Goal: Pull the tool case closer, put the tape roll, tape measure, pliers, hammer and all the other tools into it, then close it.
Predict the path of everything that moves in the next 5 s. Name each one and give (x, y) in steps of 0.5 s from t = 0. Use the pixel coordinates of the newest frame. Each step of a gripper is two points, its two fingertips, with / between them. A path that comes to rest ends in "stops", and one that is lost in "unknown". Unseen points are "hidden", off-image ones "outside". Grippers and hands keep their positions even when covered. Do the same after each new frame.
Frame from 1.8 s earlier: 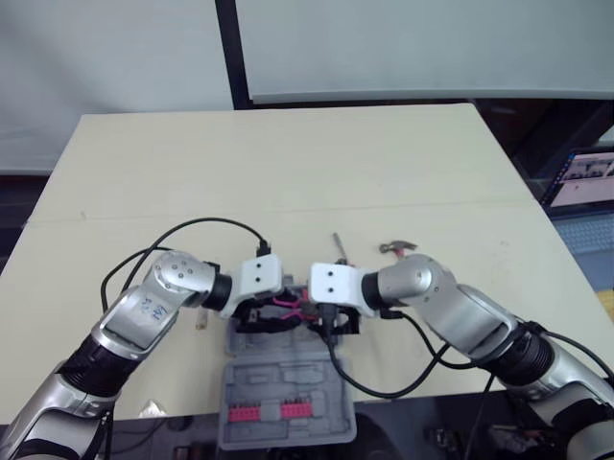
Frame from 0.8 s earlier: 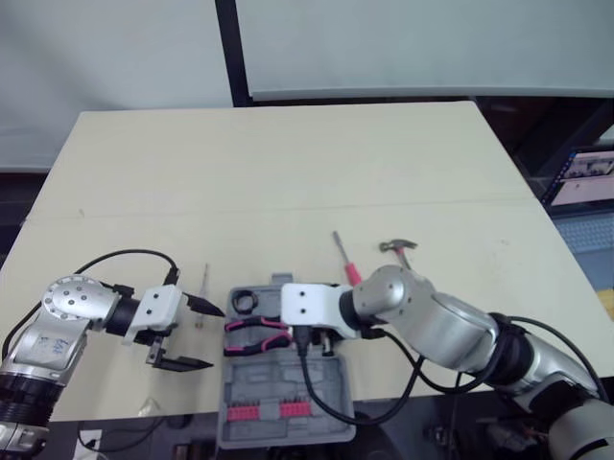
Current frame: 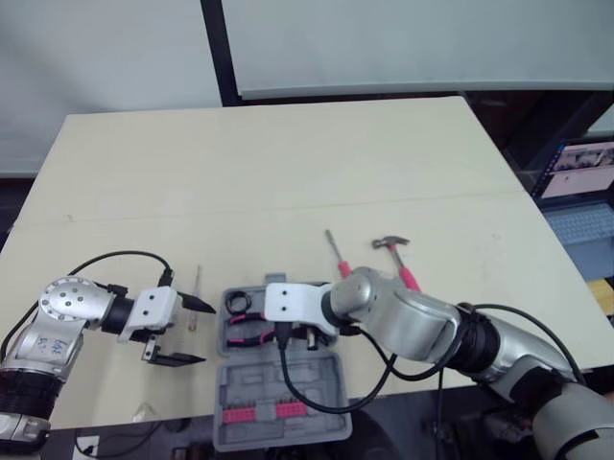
left gripper: (217, 312)/(206, 359) (216, 317)/(205, 365) (214, 319)/(205, 367) (216, 316)/(206, 365) (218, 314)/(208, 363) (219, 312)/(210, 361) (221, 310)/(212, 359) (223, 308)/(215, 357) (226, 306)/(218, 356) (235, 299)/(235, 348) (176, 304)/(192, 343)
right gripper: (287, 323)/(287, 334) (283, 327)/(283, 338) (282, 327)/(282, 339) (280, 326)/(281, 338) (272, 323)/(273, 332) (264, 320)/(265, 327) (258, 317)/(260, 322) (264, 318)/(266, 322) (267, 321)/(269, 325) (281, 304)/(284, 309) (377, 296)/(370, 313)

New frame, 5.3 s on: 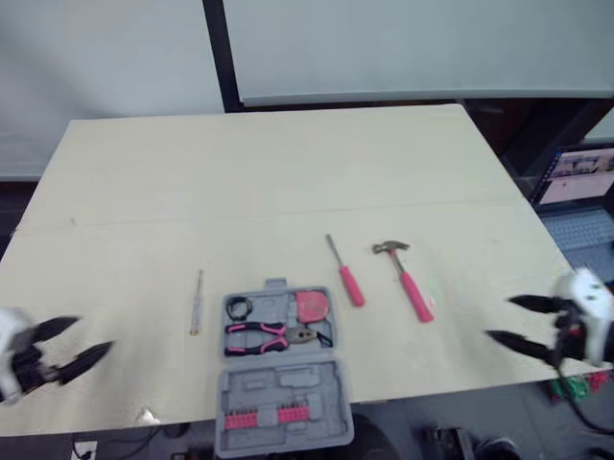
pink and black pliers: (269, 338) (270, 339) (270, 338) (270, 338) (274, 336) (279, 335) (282, 325) (285, 309) (287, 293) stops
gray tool case: (283, 370) (284, 371) (284, 370) (285, 369) (288, 368) (293, 366) (295, 354) (296, 337) (297, 319) stops
clear tester screwdriver: (198, 304) (199, 305) (199, 304) (199, 303) (204, 301) (211, 297) stops
pink-handled hammer: (407, 280) (409, 281) (409, 280) (409, 280) (412, 281) stops
left gripper: (81, 318)/(114, 342) (94, 329)/(122, 362) (143, 346)/(160, 367) (192, 363)/(198, 371) (221, 366)/(221, 369) (237, 359)/(235, 362) (245, 346)/(243, 349) (248, 328)/(246, 330) (251, 310)/(249, 312) (251, 310)/(249, 311) (200, 307)/(209, 318)
right gripper: (508, 299)/(485, 333) (545, 287)/(523, 320) (468, 311)/(456, 332) (391, 335)/(389, 344) (355, 346)/(356, 350) (345, 349)/(346, 352) (342, 340)/(343, 343) (342, 324)/(343, 327) (342, 309)/(343, 311) (342, 307)/(342, 310) (396, 293)/(390, 307)

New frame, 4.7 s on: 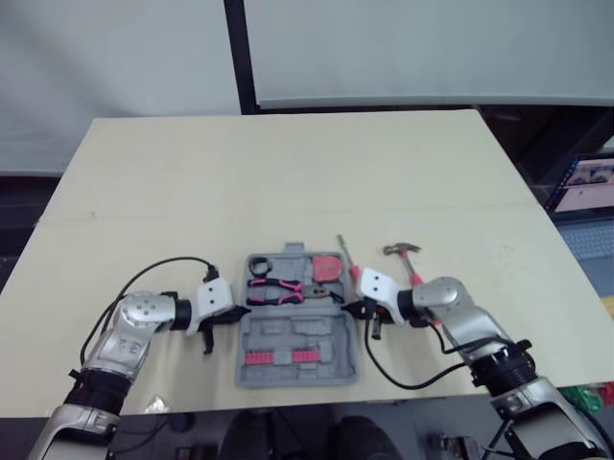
clear tester screwdriver: (210, 298) (208, 299) (204, 301) (199, 304) (201, 303) (201, 303) (208, 298) (210, 297) (212, 296) (214, 294) (208, 293)
left gripper: (251, 310)/(249, 311) (166, 305)/(182, 322) (93, 305)/(123, 328) (63, 303)/(98, 322) (122, 276)/(153, 299) (142, 307)/(179, 314) (173, 310)/(210, 310) (184, 309)/(218, 306) (194, 306)/(222, 302) (202, 302)/(224, 297) (205, 292)/(214, 292)
right gripper: (342, 307)/(342, 310) (432, 285)/(422, 306) (512, 272)/(490, 303) (552, 270)/(523, 300) (504, 252)/(478, 286) (414, 247)/(405, 296) (360, 272)/(361, 327) (339, 275)/(335, 329) (332, 276)/(325, 329) (333, 277)/(325, 329) (337, 280)/(328, 332)

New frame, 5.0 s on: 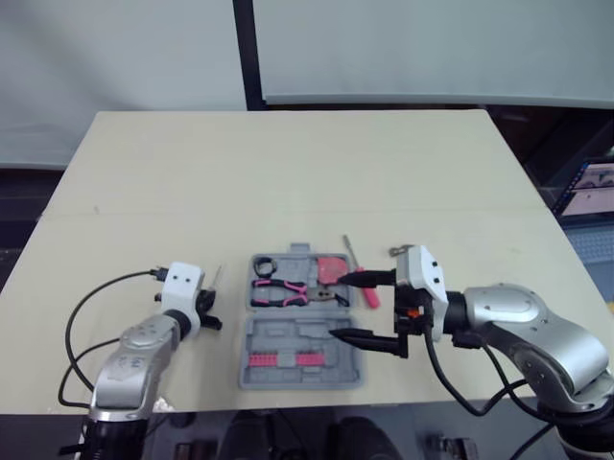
clear tester screwdriver: (208, 293) (218, 289) (292, 323) (292, 323) (292, 323) (293, 327) (291, 327) (293, 326) (291, 326) stops
left gripper: (205, 292)/(214, 292) (226, 286)/(228, 295) (291, 318)/(292, 327) (288, 318)/(289, 326) (286, 318)/(287, 325) (290, 323)/(291, 330) (297, 297)/(288, 329) (295, 309)/(295, 328) (296, 324)/(296, 327) (297, 325)/(297, 328) (251, 302)/(257, 323)
right gripper: (337, 280)/(328, 332) (376, 300)/(374, 354) (395, 321)/(393, 373) (397, 319)/(394, 370) (399, 317)/(394, 367) (397, 316)/(392, 365) (396, 316)/(390, 365) (393, 308)/(387, 359) (392, 308)/(386, 357) (394, 312)/(387, 360) (423, 309)/(412, 353)

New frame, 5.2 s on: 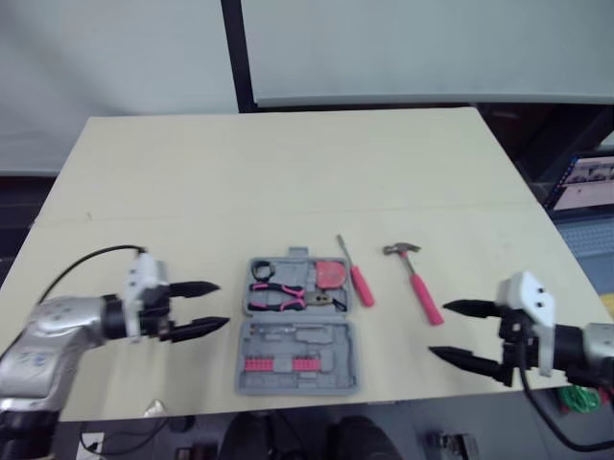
pink-handled hammer: (417, 283) (416, 284) (415, 283) (413, 282) (412, 281) (411, 281) (411, 280) (411, 280) (419, 305) (422, 337) (421, 343)
left gripper: (220, 287)/(230, 319) (41, 323)/(77, 345) (129, 302)/(148, 339) (218, 282)/(220, 334) (274, 264)/(266, 326) (282, 253)/(273, 314) (290, 241)/(281, 303) (292, 241)/(283, 303) (300, 252)/(295, 314) (299, 285)/(288, 349) (300, 290)/(288, 354)
right gripper: (441, 306)/(428, 348) (584, 313)/(555, 343) (524, 303)/(492, 328) (463, 292)/(429, 314) (423, 281)/(390, 298) (413, 268)/(385, 281) (403, 256)/(380, 264) (401, 257)/(389, 262) (408, 281)/(398, 286) (411, 315)/(399, 320) (411, 315)/(398, 319)

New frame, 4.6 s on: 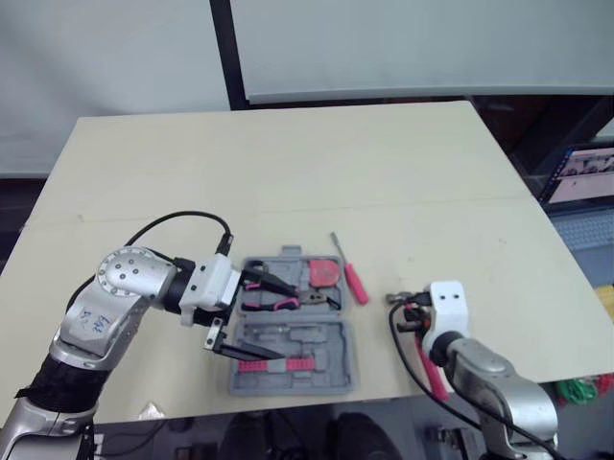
pink-handled hammer: (422, 343) (420, 343) (418, 343) (416, 343) (410, 339) (410, 338) (411, 319) (412, 298) (413, 288) stops
left gripper: (298, 292)/(286, 357) (300, 289)/(289, 353) (302, 287)/(292, 349) (303, 284)/(296, 345) (303, 281)/(296, 342) (306, 277)/(300, 338) (310, 274)/(305, 335) (311, 274)/(307, 333) (312, 272)/(308, 331) (313, 268)/(309, 327) (314, 264)/(309, 323)
right gripper: (411, 322)/(398, 327) (411, 313)/(397, 317) (412, 303)/(397, 306) (413, 294)/(396, 296) (413, 310)/(399, 316) (424, 316)/(415, 316) (431, 320)/(423, 322) (426, 310)/(417, 315) (424, 299)/(410, 304) (429, 300)/(407, 305) (434, 301)/(403, 307)

